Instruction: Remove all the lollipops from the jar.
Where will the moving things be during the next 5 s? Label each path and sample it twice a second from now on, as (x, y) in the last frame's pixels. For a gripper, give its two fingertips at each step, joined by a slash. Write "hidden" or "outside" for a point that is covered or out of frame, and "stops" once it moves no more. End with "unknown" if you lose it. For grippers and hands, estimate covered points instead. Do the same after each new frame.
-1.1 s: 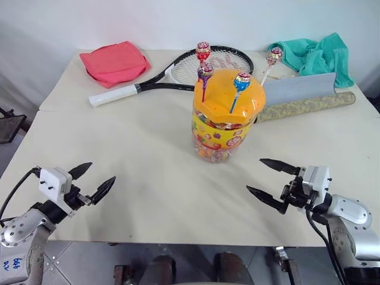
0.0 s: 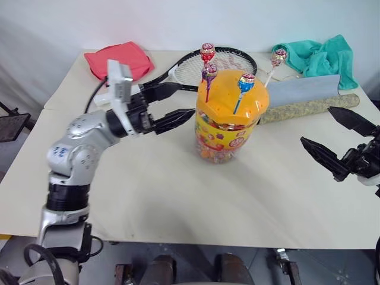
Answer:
purple lollipop: (209, 81) (209, 81) (187, 55) (77, 142) (93, 170) (97, 163) hidden (94, 151) hidden (90, 153) (93, 151)
red lollipop: (207, 61) (207, 61) (198, 64) (202, 64) (207, 65) (213, 65) (205, 63) (209, 63) (156, 23) (109, 118) (110, 181)
blue lollipop: (244, 91) (245, 91) (244, 93) (247, 93) (251, 94) (256, 94) (249, 93) (254, 93) (252, 96) (255, 96) (258, 95)
left gripper: (182, 85)/(195, 110) (208, 84)/(221, 98) (193, 64)/(195, 68) (84, 145)/(85, 147) (94, 176)/(97, 177) (68, 118)/(79, 131) (179, 59)/(189, 84) (206, 66)/(210, 74) (158, 22)/(160, 24) (111, 120)/(113, 122) (94, 172)/(99, 180)
right gripper: (327, 108)/(300, 138) (321, 116)/(294, 142) (321, 106)/(294, 138) (280, 128)/(268, 173) (278, 145)/(271, 186) (313, 120)/(294, 158) (344, 99)/(315, 137) (333, 106)/(304, 140) (326, 106)/(298, 140) (294, 121)/(277, 159) (281, 126)/(270, 165)

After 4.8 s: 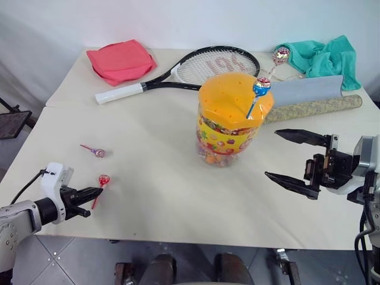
red lollipop: (101, 189) (125, 168) (137, 160) (136, 160) (135, 161) (134, 161) (133, 161) (132, 162) (132, 162) (134, 161) (125, 162)
blue lollipop: (259, 95) (257, 95) (272, 90) (305, 76) (338, 63) (336, 124) (325, 148) (316, 168) (318, 169) (319, 170) (315, 166)
pale pink lollipop with white stick: (278, 64) (276, 63) (277, 63) (277, 63) (276, 62) (272, 61) (269, 61) (266, 61) (268, 60) (281, 48) (350, 132)
left gripper: (101, 188)/(103, 189) (83, 149)/(93, 165) (94, 110)/(105, 141) (113, 108)/(122, 142) (133, 105)/(139, 142) (135, 113)/(140, 149) (129, 110)/(137, 145) (125, 102)/(135, 136) (126, 100)/(137, 133) (126, 93)/(138, 126) (153, 125)/(156, 160)
right gripper: (274, 131)/(265, 173) (292, 118)/(278, 155) (293, 99)/(279, 127) (305, 87)/(296, 105) (316, 76)/(313, 82) (332, 112)/(326, 119) (334, 107)/(321, 122) (312, 87)/(295, 106) (255, 62)/(243, 68) (259, 52)/(256, 54) (340, 137)/(337, 139)

